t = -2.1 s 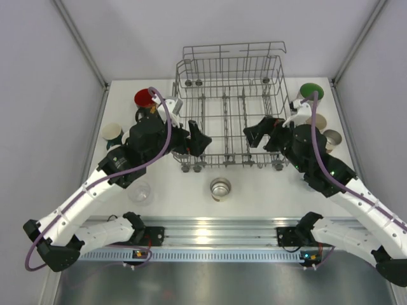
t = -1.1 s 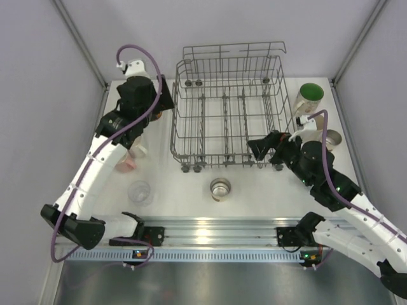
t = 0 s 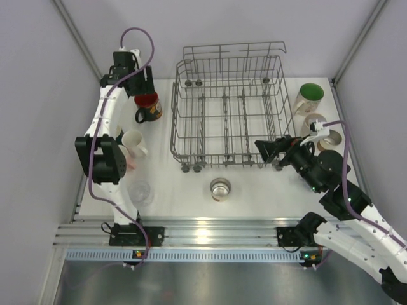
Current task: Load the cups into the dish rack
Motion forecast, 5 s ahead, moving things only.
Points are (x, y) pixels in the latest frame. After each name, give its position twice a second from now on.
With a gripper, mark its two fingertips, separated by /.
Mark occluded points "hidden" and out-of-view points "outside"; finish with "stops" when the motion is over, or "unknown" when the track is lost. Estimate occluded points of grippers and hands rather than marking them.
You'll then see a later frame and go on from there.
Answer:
black skull-patterned mug with red interior: (148, 105) (148, 105) (148, 108) (148, 112) (144, 101) (151, 95) (167, 97) (180, 99) (191, 101) (198, 104) (196, 105)
robot's left gripper: (137, 94)/(153, 92) (147, 103)/(159, 103) (153, 106)/(157, 106) (154, 105)/(155, 105) (150, 94)/(150, 93) (142, 64)/(142, 64) (163, 74)/(164, 74) (177, 93)/(177, 93) (188, 100)/(188, 100) stops
robot's right gripper: (257, 140)/(276, 138) (258, 140)/(277, 138) (256, 140)/(276, 138) (253, 141)/(273, 138) (246, 143)/(266, 137) (235, 143)/(253, 135) (222, 137)/(236, 130) (202, 133)/(210, 131) (195, 128)/(199, 126) (189, 126)/(193, 124) (188, 126)/(188, 126)

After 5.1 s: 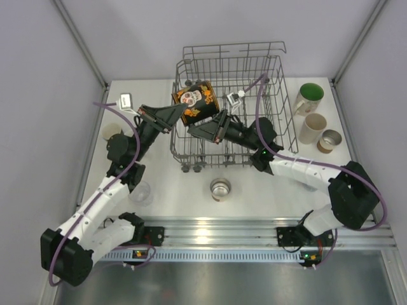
black skull-patterned mug with red interior: (196, 105) (204, 111) (228, 103) (255, 91) (270, 78) (272, 76) (269, 84) stops
robot's left gripper: (187, 103)/(187, 103) (193, 114)/(193, 113) (195, 117)/(199, 115) (184, 119)/(197, 117) (175, 129)/(190, 129) (171, 132)/(187, 132) stops
robot's right gripper: (188, 130)/(188, 130) (196, 135)/(196, 136) (213, 125)/(214, 126) (246, 109)/(248, 110) (263, 98)/(265, 99) (269, 96)/(272, 96) (268, 103)/(271, 104) (266, 97)/(269, 98) (268, 100)/(271, 100) (270, 101)/(274, 102) (272, 102)/(274, 102)

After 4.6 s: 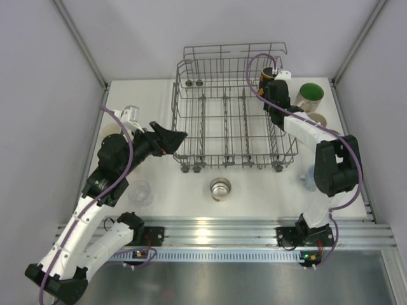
black skull-patterned mug with red interior: (269, 84) (269, 83) (270, 83) (270, 83) (270, 81) (268, 78) (267, 76) (260, 85) (259, 86) (256, 89) (247, 94)
robot's left gripper: (170, 134)/(185, 133) (170, 134)/(185, 133) (172, 134)/(187, 132) (173, 135)/(188, 132) (173, 135)/(189, 132) (174, 135)/(190, 132) (175, 135)/(190, 132) (175, 135)/(191, 132) (175, 135)/(191, 132) (180, 126)/(198, 121) (190, 115)/(207, 111)
robot's right gripper: (270, 101)/(275, 102) (272, 102)/(274, 102) (272, 101)/(275, 101) (273, 100)/(276, 100) (273, 96)/(276, 96) (272, 89)/(275, 89) (269, 88)/(272, 88) (263, 86)/(266, 86) (258, 84)/(260, 84) (252, 72)/(255, 71) (245, 79)/(247, 78)

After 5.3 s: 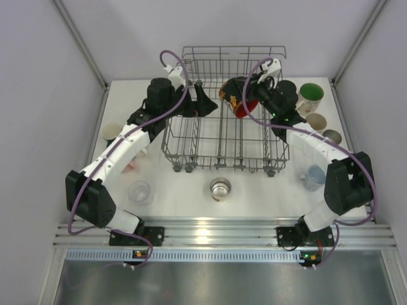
black skull-patterned mug with red interior: (239, 97) (234, 96) (225, 94) (212, 91) (205, 88) (210, 88) (211, 88) (210, 87) (210, 85) (211, 82) (211, 81)
robot's left gripper: (199, 106)/(216, 106) (206, 93)/(221, 100) (195, 94)/(210, 97) (182, 98)/(197, 98) (183, 95)/(198, 96) (182, 95)/(197, 96) (182, 95)/(197, 96) (181, 95)/(196, 95) (181, 93)/(196, 94) (187, 85)/(201, 85) (192, 87)/(203, 87)
robot's right gripper: (237, 79)/(240, 78) (236, 78)/(238, 77) (224, 79)/(226, 78) (207, 74)/(209, 73) (204, 73)/(205, 71) (212, 73)/(214, 71) (213, 73)/(214, 71) (207, 70)/(208, 68) (209, 68)/(210, 66) (210, 65)/(211, 63) (207, 65)/(208, 63)

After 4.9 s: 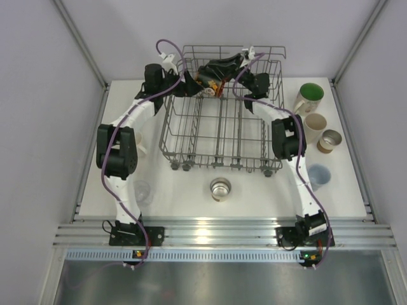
black skull-patterned mug with red interior: (211, 81) (211, 81) (211, 79) (212, 77) (212, 76) (210, 81) (212, 84) (212, 89) (214, 94) (216, 97) (217, 100)
robot's left gripper: (192, 88)/(203, 88) (195, 81)/(201, 82) (197, 77)/(200, 78) (197, 75)/(200, 76) (196, 72)/(198, 72) (201, 68)/(201, 68) (193, 67)/(197, 66) (200, 75)/(205, 74) (207, 80)/(212, 79) (213, 79)/(217, 79) (213, 78)/(217, 78)
robot's right gripper: (207, 64)/(208, 63) (206, 65)/(207, 63) (209, 62)/(210, 60) (210, 61)/(211, 59) (209, 60)/(210, 58) (207, 67)/(209, 65) (211, 73)/(213, 71) (215, 83)/(216, 81) (216, 89)/(219, 86) (219, 90)/(224, 86) (228, 79)/(232, 78)

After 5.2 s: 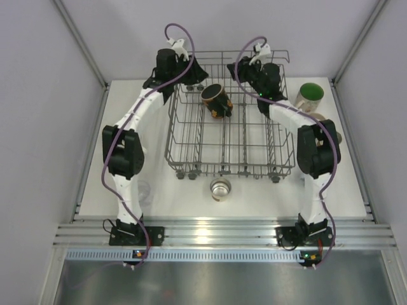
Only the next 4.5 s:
black skull-patterned mug with red interior: (217, 101) (217, 101) (217, 101) (220, 99) (223, 98) stops
robot's left gripper: (202, 76)/(207, 75) (168, 92)/(180, 91) (173, 98)/(173, 98) (173, 96)/(174, 96) (175, 94)/(175, 94) (175, 92)/(175, 92) (174, 91)/(176, 91) (165, 90)/(177, 86) (160, 82)/(180, 76) (173, 115)/(194, 115)
robot's right gripper: (228, 66)/(232, 65) (219, 97)/(227, 92) (222, 108)/(225, 105) (229, 112)/(231, 110) (232, 109)/(234, 108) (233, 107)/(235, 106) (235, 105)/(241, 104) (235, 104)/(242, 102) (242, 96)/(251, 94) (289, 79)/(299, 82)

